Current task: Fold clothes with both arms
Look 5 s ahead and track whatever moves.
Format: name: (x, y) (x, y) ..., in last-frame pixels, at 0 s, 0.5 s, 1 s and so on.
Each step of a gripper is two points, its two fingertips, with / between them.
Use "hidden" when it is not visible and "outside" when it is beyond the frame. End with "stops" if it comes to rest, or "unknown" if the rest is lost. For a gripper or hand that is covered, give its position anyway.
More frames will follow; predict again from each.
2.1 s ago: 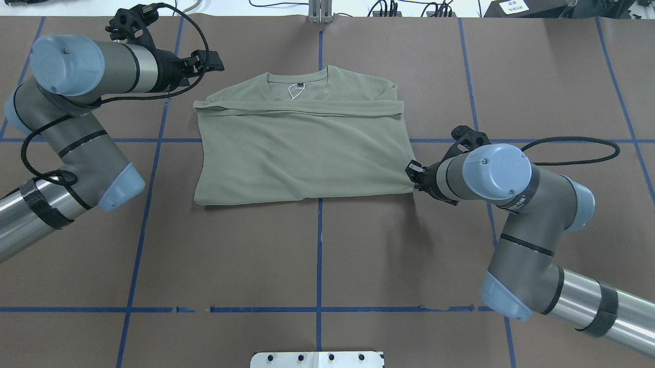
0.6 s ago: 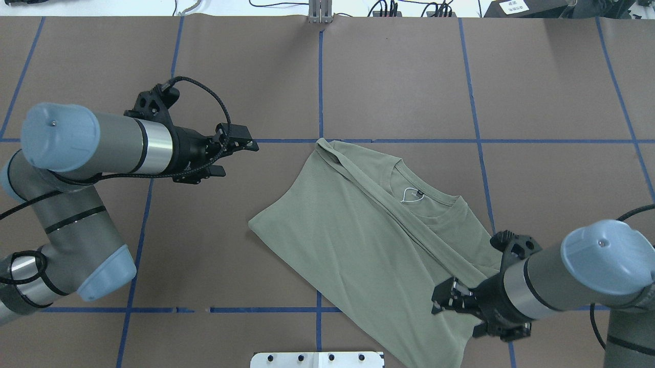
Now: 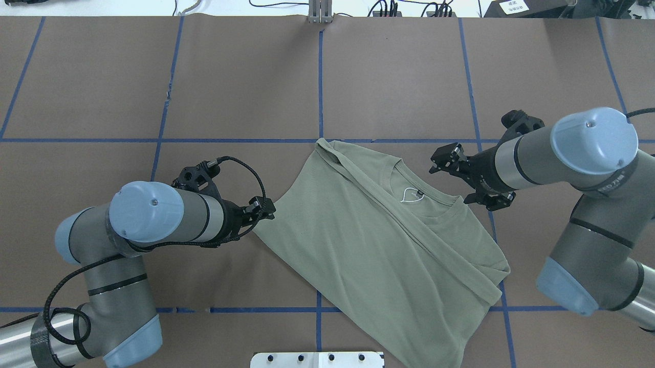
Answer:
olive green shirt: (383, 250) (383, 250) (383, 250) (358, 232) (326, 208) (297, 166) stops
robot's left gripper: (238, 232)/(270, 213) (241, 239)/(270, 223) (247, 234)/(267, 222) (253, 216)/(256, 215) (224, 137)/(225, 137) (231, 57)/(231, 57) (225, 52)/(241, 42) (205, 60)/(225, 48) (195, 65)/(215, 52) stops
robot's right gripper: (432, 174)/(463, 202) (434, 153)/(465, 179) (434, 153)/(464, 179) (431, 151)/(461, 177) (429, 150)/(459, 176) (418, 149)/(448, 175) (377, 161)/(409, 185) (340, 212)/(376, 228) (323, 238)/(358, 238) (329, 247)/(357, 241) (322, 246)/(346, 239)

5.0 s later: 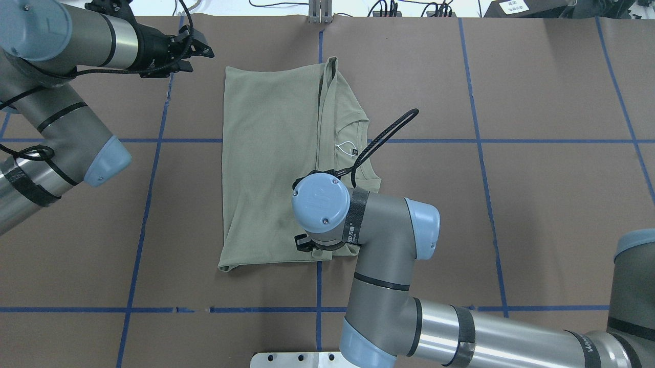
robot's right gripper: (322, 246)/(346, 239) (316, 240)/(339, 233) (313, 243)/(339, 235) (309, 243)/(335, 234) (326, 246)/(352, 237) (370, 246)/(396, 235) (394, 240)/(420, 228) (382, 231)/(412, 223) (365, 221)/(396, 233) (369, 221)/(394, 237) (376, 227)/(392, 237)

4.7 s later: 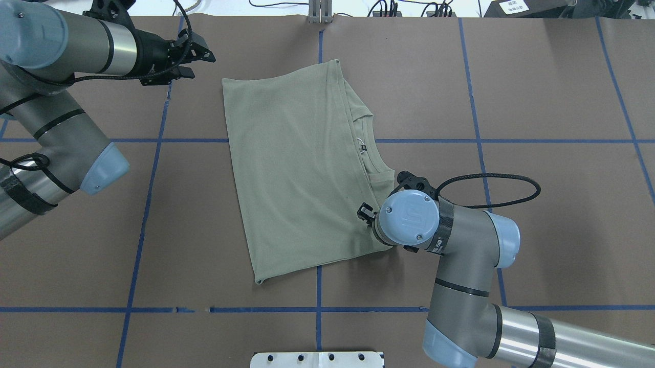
olive green shirt: (305, 170) (305, 170) (305, 170) (305, 171) (305, 178) (305, 181) (305, 183) (305, 184) (307, 181) (309, 175) (312, 169)
robot's left gripper: (193, 73)/(213, 58) (193, 73)/(213, 58) (194, 74)/(213, 59) (198, 79)/(217, 64) (233, 148)/(251, 131) (233, 250)/(256, 231) (226, 290)/(248, 271) (230, 286)/(244, 274) (241, 280)/(241, 279) (248, 288)/(249, 287) (251, 207)/(252, 206)
robot's right gripper: (371, 223)/(395, 239) (375, 227)/(391, 237) (373, 230)/(384, 237) (375, 235)/(377, 237) (366, 252)/(369, 253) (362, 260)/(365, 262) (364, 261)/(366, 262) (365, 261)/(367, 262) (365, 263)/(367, 265) (375, 272)/(378, 274) (375, 204)/(378, 206)

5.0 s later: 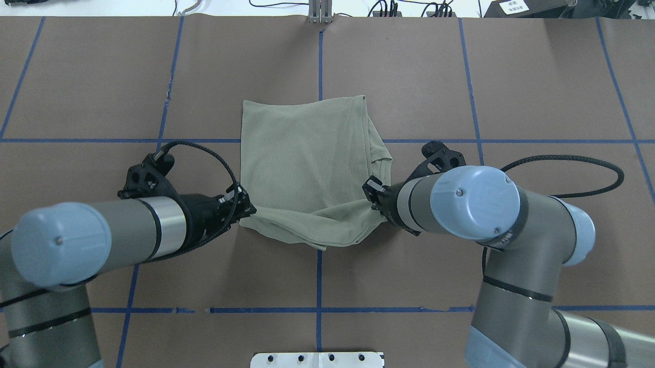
olive green shirt: (312, 170) (312, 161) (310, 151) (305, 144) stops
robot's left gripper: (251, 211)/(252, 210) (242, 147)/(242, 146) (236, 104)/(236, 103) (215, 67)/(225, 61) (192, 50)/(213, 37) (166, 46)/(189, 37) (139, 36)/(163, 27) (131, 34)/(164, 21) stops
robot's right gripper: (376, 207)/(378, 209) (366, 146)/(368, 148) (361, 112)/(364, 114) (370, 75)/(391, 87) (416, 41)/(450, 55) (380, 66)/(409, 80) (331, 119)/(333, 120) (315, 129)/(315, 129) (325, 131)/(325, 131) (358, 96)/(358, 96) (343, 81)/(343, 81)

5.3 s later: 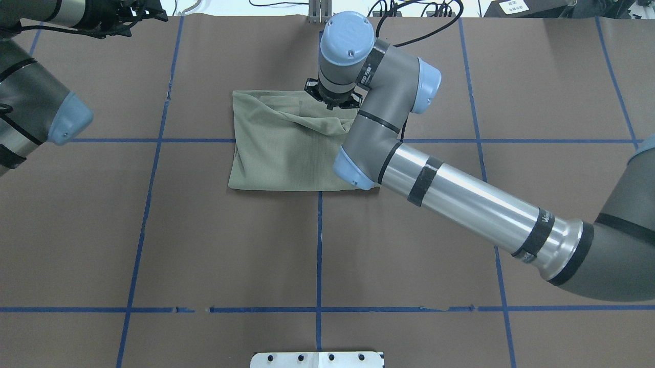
robot's left gripper: (131, 31)/(165, 18) (131, 31)/(165, 18) (129, 32)/(163, 18) (125, 34)/(159, 20) (127, 36)/(161, 21) (104, 40)/(139, 34) (6, 13)/(46, 20) outside outside outside outside
robot's right gripper: (330, 106)/(330, 106) (319, 146)/(319, 146) (332, 139)/(332, 139) (367, 95)/(367, 95) (375, 68)/(375, 68) (456, 66)/(456, 66) (587, 55)/(587, 55) outside outside outside outside

